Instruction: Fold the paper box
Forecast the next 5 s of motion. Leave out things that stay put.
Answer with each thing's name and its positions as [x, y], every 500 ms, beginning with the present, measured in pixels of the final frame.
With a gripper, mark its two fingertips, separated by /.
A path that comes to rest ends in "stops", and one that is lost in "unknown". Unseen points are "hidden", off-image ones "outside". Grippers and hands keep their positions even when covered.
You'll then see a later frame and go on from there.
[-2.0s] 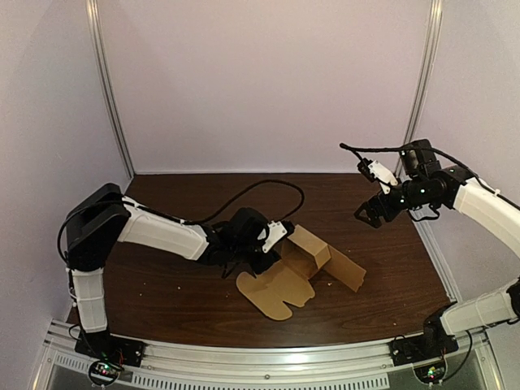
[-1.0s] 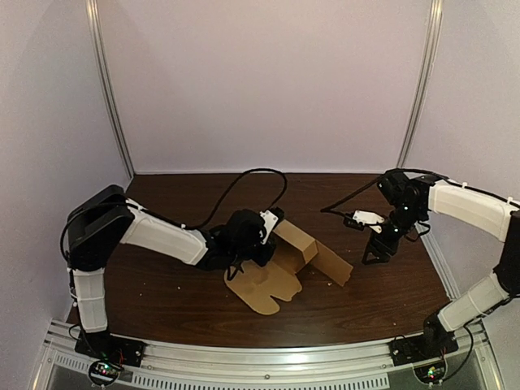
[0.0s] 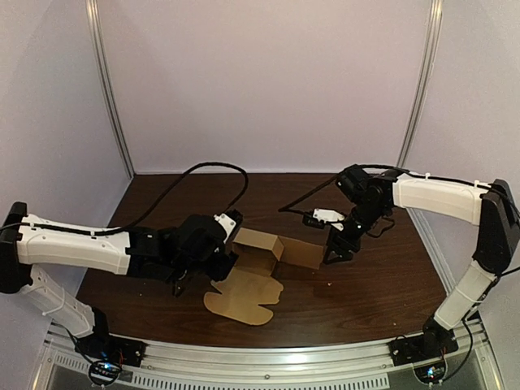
brown cardboard box: [258, 273] [258, 271] [262, 259] [260, 262] [246, 270] [252, 276] [257, 279] [258, 278] [257, 280] [255, 283] [254, 288]
left gripper: [237, 257]/[226, 275] [244, 232]/[231, 253] [256, 228]/[247, 237] [253, 224]/[246, 233] [253, 224]/[248, 230] [256, 240]/[252, 244] [259, 242]/[256, 247] [260, 243]/[257, 248] [260, 245]/[257, 249] [255, 247]/[252, 252] [242, 252]/[240, 257]
right gripper: [323, 261]/[327, 264] [312, 247]/[315, 250] [300, 234]/[304, 238] [297, 236]/[302, 240] [285, 239]/[289, 242] [284, 241]/[288, 244] [296, 243]/[300, 246] [296, 238]/[300, 241] [275, 246]/[279, 248] [268, 247]/[272, 249] [266, 249]/[270, 252]

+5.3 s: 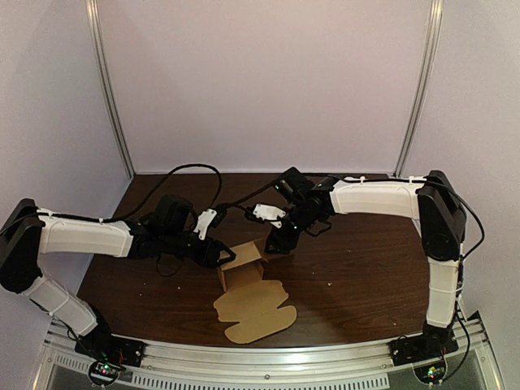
brown cardboard box: [253, 290] [252, 291] [254, 289] [257, 288] [260, 290] [259, 292] [259, 294] [258, 290] [270, 278] [287, 267] [338, 275]
left gripper: [236, 255]/[233, 260] [240, 254]/[237, 259] [242, 254]/[240, 258] [244, 253]/[242, 257] [247, 251]/[244, 256] [249, 251]/[247, 256] [252, 251]/[249, 256] [253, 244]/[250, 249] [253, 235]/[251, 240] [251, 226]/[249, 231] [230, 221]/[229, 224]
right gripper: [265, 250]/[269, 253] [260, 256]/[264, 259] [299, 231]/[302, 234] [294, 229]/[298, 232] [294, 252]/[300, 257] [281, 270]/[285, 274] [270, 280]/[274, 283] [261, 274]/[265, 277] [264, 257]/[269, 262] [271, 243]/[279, 249] [314, 264]/[319, 267]

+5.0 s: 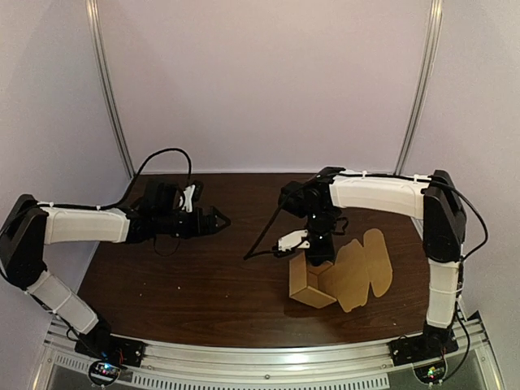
brown cardboard box: [338, 275] [340, 276] [319, 282] [315, 281] [314, 280] [316, 278] [318, 277] [319, 276] [315, 272] [310, 268] [304, 265]
left gripper: [231, 220]/[230, 223] [224, 231]/[224, 235] [225, 231]/[224, 235] [227, 233]/[226, 237] [228, 235]/[227, 239] [230, 234]/[229, 238] [224, 206]/[223, 210] [218, 181]/[217, 185] [223, 193]/[222, 197] [228, 205]/[227, 209] [228, 209]/[227, 213]
right gripper: [314, 263]/[318, 266] [314, 274]/[320, 276] [310, 277]/[315, 279] [302, 276]/[307, 277] [301, 277]/[306, 279] [301, 279]/[305, 280] [312, 219]/[327, 228] [322, 163]/[346, 179] [316, 194]/[331, 205] [311, 225]/[317, 230] [304, 231]/[307, 234]

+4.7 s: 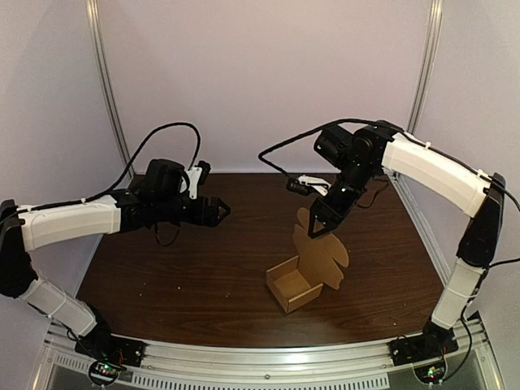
brown cardboard box: [309, 266] [301, 265] [293, 263] [283, 263] [278, 265] [278, 264] [277, 261] [276, 259] [277, 261] [277, 263] [273, 265]
left gripper: [230, 209]/[229, 213] [228, 209]/[227, 214] [226, 210]/[224, 214] [237, 214]/[243, 226] [252, 219]/[256, 228] [255, 221]/[255, 225] [250, 223]/[249, 227] [246, 224]/[246, 228] [253, 220]/[255, 229] [259, 217]/[264, 230] [266, 222]/[268, 231]
right gripper: [309, 235]/[312, 238] [302, 229]/[305, 231] [295, 222]/[298, 225] [285, 220]/[288, 223] [281, 221]/[284, 224] [282, 221]/[286, 224] stops

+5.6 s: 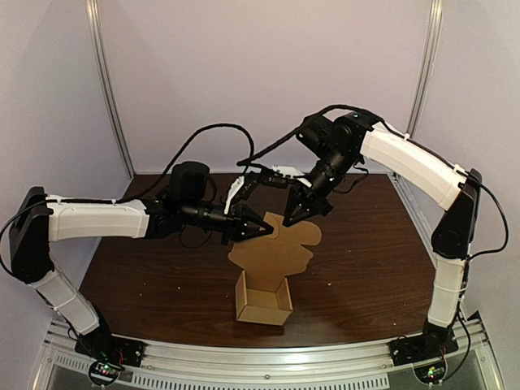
brown cardboard box: [270, 268] [268, 267] [266, 266] [265, 266] [264, 266] [262, 260] [261, 262] [261, 262] [261, 262] [265, 263] [270, 267]
left gripper: [273, 227]/[272, 232] [268, 227]/[267, 231] [264, 226]/[263, 230] [260, 225]/[259, 229] [258, 225]/[257, 230] [256, 221]/[255, 225] [256, 223]/[255, 227] [257, 223]/[256, 227] [257, 224]/[257, 228] [263, 224]/[262, 228] [267, 227]/[267, 232]
right gripper: [284, 223]/[287, 227] [290, 227]/[293, 231] [296, 231]/[300, 235] [301, 233]/[304, 237] [298, 227]/[302, 230] [290, 224]/[293, 228] [287, 227]/[290, 230] [292, 226]/[295, 230] [296, 225]/[300, 229] [296, 229]/[299, 232] [296, 230]/[298, 233]

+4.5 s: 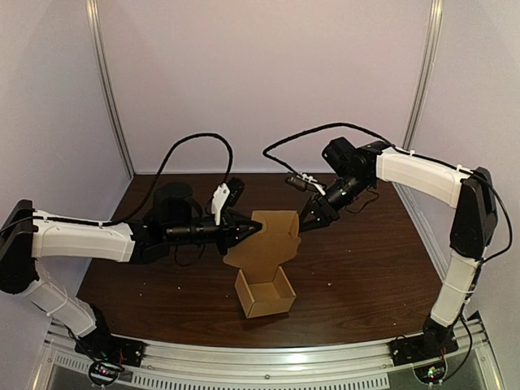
brown cardboard box: [265, 263] [270, 267] [274, 270] [273, 267] [274, 271] [275, 274] [274, 263] [272, 255] [269, 249] [265, 243] [270, 245]
left gripper: [262, 224]/[262, 228] [267, 227]/[266, 232] [269, 226]/[268, 231] [268, 223]/[267, 228] [261, 226]/[263, 235] [252, 232]/[258, 245] [242, 247]/[248, 259] [251, 245]/[251, 249] [248, 236]/[247, 240] [244, 228]/[243, 232] [256, 235]/[254, 239]
right gripper: [296, 229]/[299, 232] [296, 230]/[298, 233] [296, 232]/[298, 236] [293, 229]/[296, 233] [293, 233]/[297, 238] [294, 237]/[298, 241] [296, 227]/[300, 231] [295, 220]/[297, 225] [291, 216]/[294, 220] [288, 211]/[290, 215] [292, 211]/[294, 215]

